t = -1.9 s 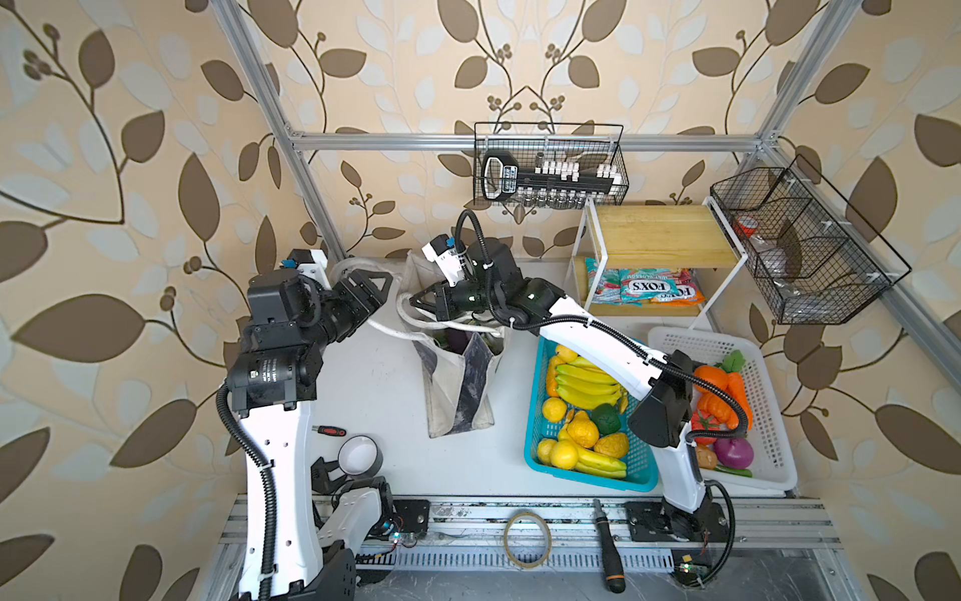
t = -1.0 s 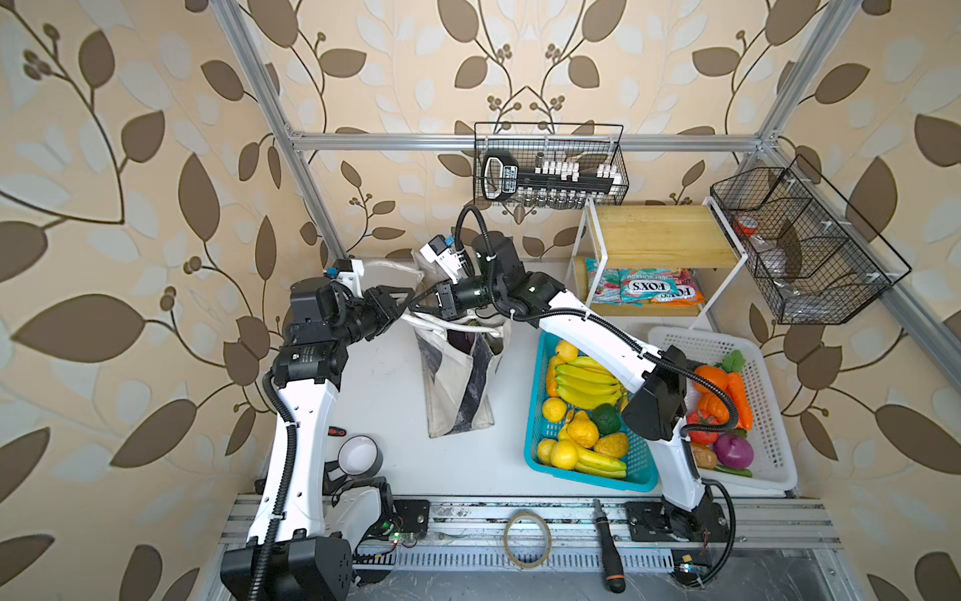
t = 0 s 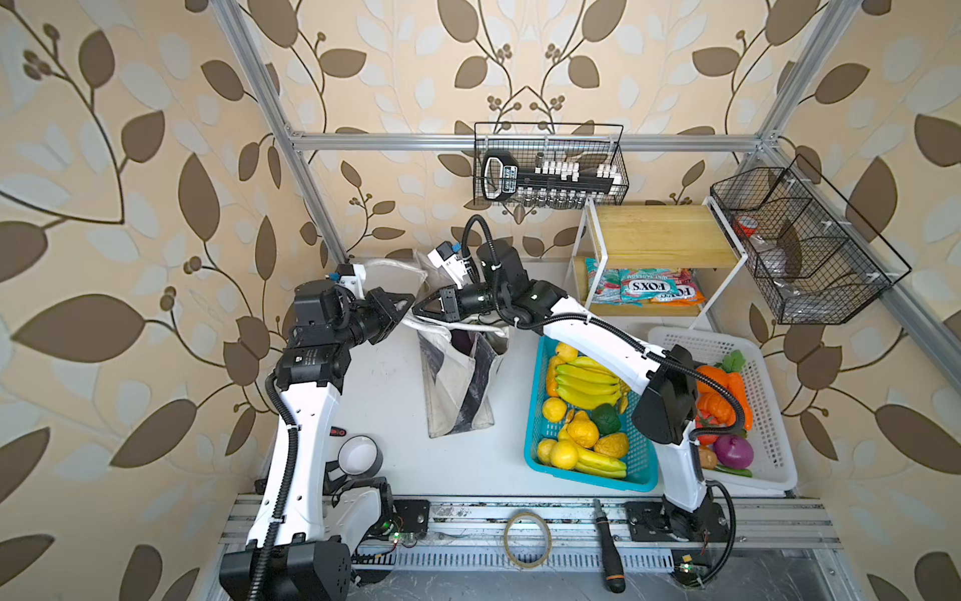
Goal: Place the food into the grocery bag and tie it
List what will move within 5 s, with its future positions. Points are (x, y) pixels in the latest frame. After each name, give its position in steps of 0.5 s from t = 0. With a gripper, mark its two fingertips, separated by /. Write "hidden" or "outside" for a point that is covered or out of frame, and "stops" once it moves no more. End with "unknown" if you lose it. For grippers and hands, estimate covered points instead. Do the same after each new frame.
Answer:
right gripper: (411, 308)/(414, 314) (431, 297)/(423, 311) (416, 332)/(410, 343) (418, 332)/(413, 343) (419, 329)/(415, 339) (420, 320)/(417, 329) (425, 310)/(427, 318) (418, 318)/(419, 325) (416, 322)/(414, 331) (416, 324)/(412, 334) (483, 304)/(485, 313)

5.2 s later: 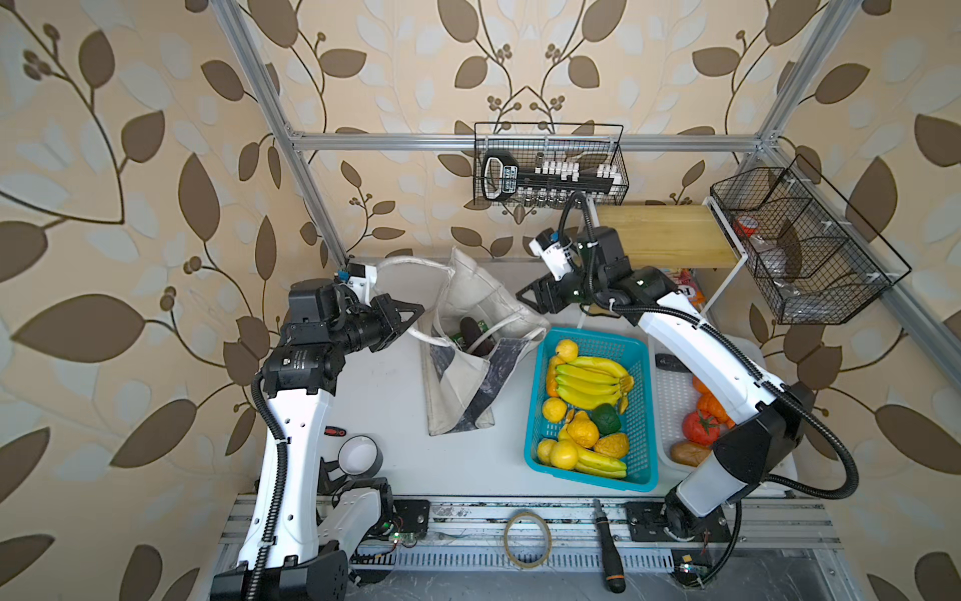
left gripper: (425, 307)/(420, 314) (423, 305)/(420, 311) (422, 299)/(418, 306) (424, 284)/(421, 292) (420, 288)/(417, 296) (427, 319)/(424, 325) (437, 343)/(432, 349) (432, 331)/(427, 337) (427, 310)/(423, 317) (423, 301)/(419, 309) (420, 313)/(416, 324)
right gripper: (517, 293)/(521, 302) (515, 334)/(521, 344) (506, 310)/(511, 317) (501, 316)/(505, 322) (508, 338)/(514, 347) (518, 330)/(523, 337) (522, 347)/(528, 354) (529, 346)/(534, 353) (517, 317)/(521, 323) (491, 306)/(494, 313) (469, 327)/(472, 334)

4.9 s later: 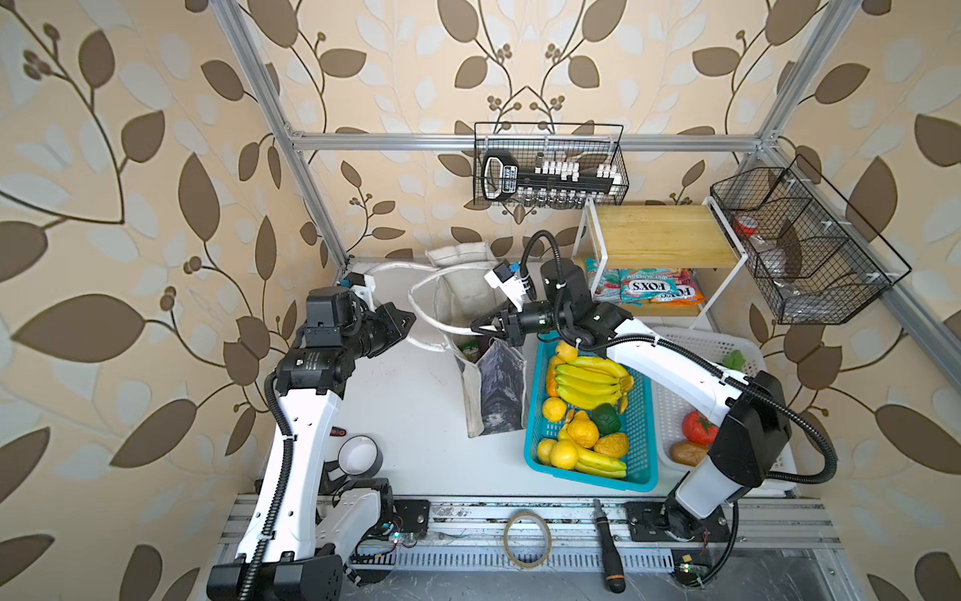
left gripper: (416, 314)/(413, 322) (426, 301)/(420, 323) (422, 281)/(420, 305) (442, 286)/(442, 307) (445, 281)/(446, 300) (441, 257)/(443, 279) (479, 243)/(482, 269) (502, 215)/(506, 249) (422, 270)/(431, 300) (440, 285)/(437, 297) (442, 285)/(438, 297)
right gripper: (470, 323)/(473, 331) (467, 337)/(470, 343) (465, 341)/(468, 347) (462, 343)/(465, 349) (461, 342)/(464, 348) (463, 339)/(466, 345) (471, 334)/(474, 341) (478, 331)/(480, 338) stops

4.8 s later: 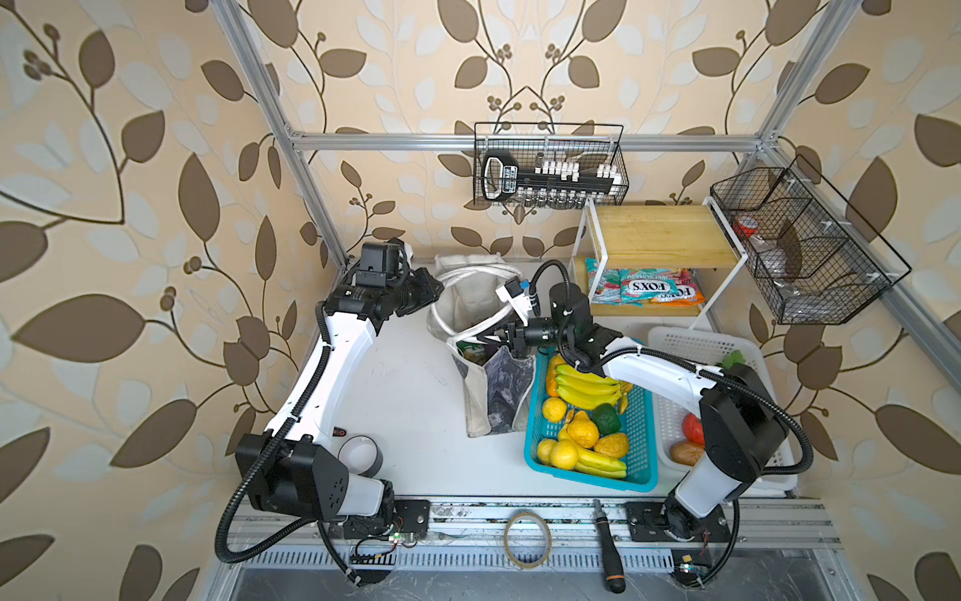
left gripper: (443, 284)/(438, 296) (441, 287)/(438, 297) (444, 288)/(440, 299) (455, 284)/(451, 294) (466, 279)/(462, 288) (476, 277)/(472, 287) (484, 285)/(477, 301) (492, 294)/(482, 316) (494, 308)/(485, 326) (487, 313)/(479, 330) (480, 314)/(474, 334)
right gripper: (475, 334)/(478, 340) (490, 323)/(493, 329) (490, 300)/(493, 307) (491, 295)/(494, 301) (492, 289)/(495, 296) (492, 284)/(495, 291) (487, 282)/(490, 289) (483, 281)/(486, 287) (482, 282)/(485, 288) (490, 282)/(493, 288) (493, 280)/(496, 287)

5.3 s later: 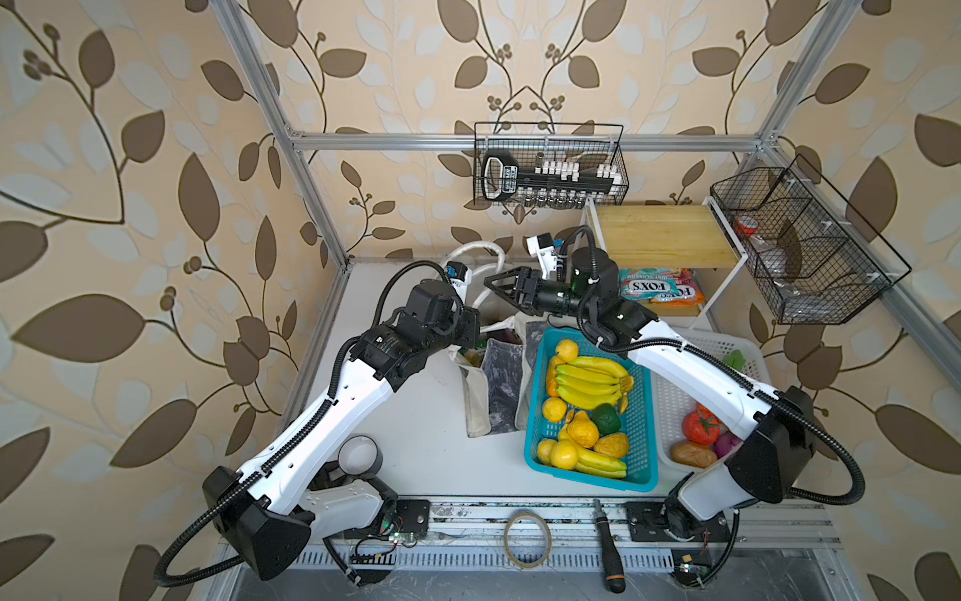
left gripper: (480, 319)/(476, 338) (486, 323)/(480, 343) (486, 329)/(480, 349) (488, 333)/(482, 352) (491, 335)/(485, 353) (499, 336)/(493, 354) (501, 337)/(495, 354) (503, 338)/(495, 353) (508, 343)/(500, 355) (513, 330)/(505, 344) (505, 309)/(497, 325)
right gripper: (483, 278)/(486, 285) (480, 269)/(486, 282) (468, 271)/(475, 288) (470, 278)/(476, 293) (479, 289)/(484, 300) (485, 304)/(489, 312) (491, 311)/(494, 317) (497, 316)/(500, 322) (502, 325)/(505, 331) (509, 310)/(512, 316) (509, 295)/(512, 301)

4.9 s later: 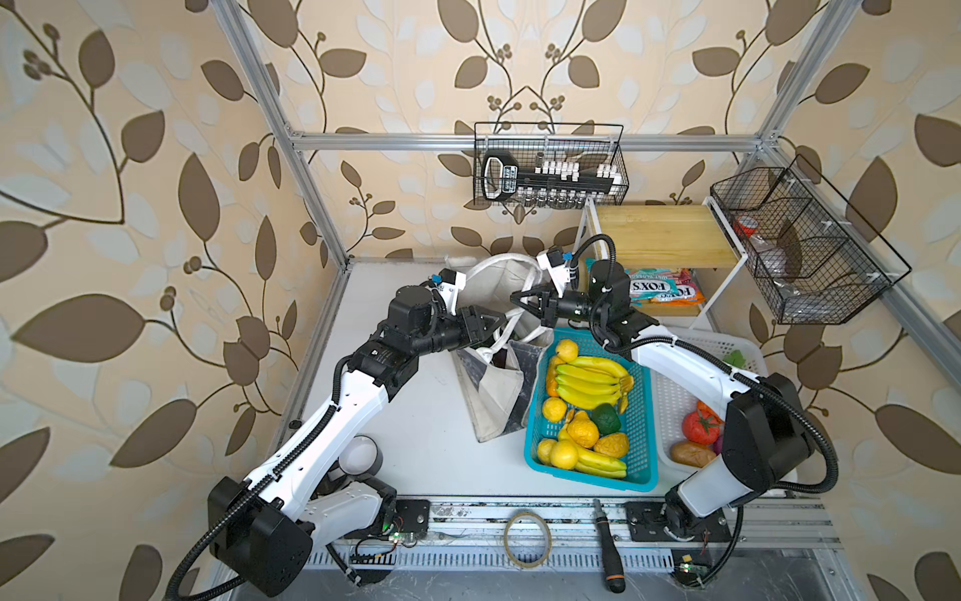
cream canvas tote bag with dark print: (499, 346) (499, 346) (500, 347) (501, 346) (502, 345) (502, 344) (502, 344) (498, 345) (491, 346) (489, 345) (476, 343)
left gripper: (506, 314)/(499, 331) (500, 290)/(493, 300) (513, 291)/(506, 305) (520, 294)/(514, 307) (521, 295)/(515, 307) (520, 297)/(514, 308) (516, 301)/(512, 309) (508, 301)/(505, 308) (493, 295)/(490, 301) (483, 295)/(480, 301) (452, 276)/(449, 282)
right gripper: (509, 294)/(512, 300) (509, 297)/(512, 304) (509, 295)/(512, 302) (506, 290)/(510, 299) (505, 287)/(509, 298) (505, 287)/(510, 299) (504, 284)/(511, 297) (508, 282)/(515, 294) (522, 287)/(525, 294) (535, 307)/(538, 313) (545, 316)/(548, 322)

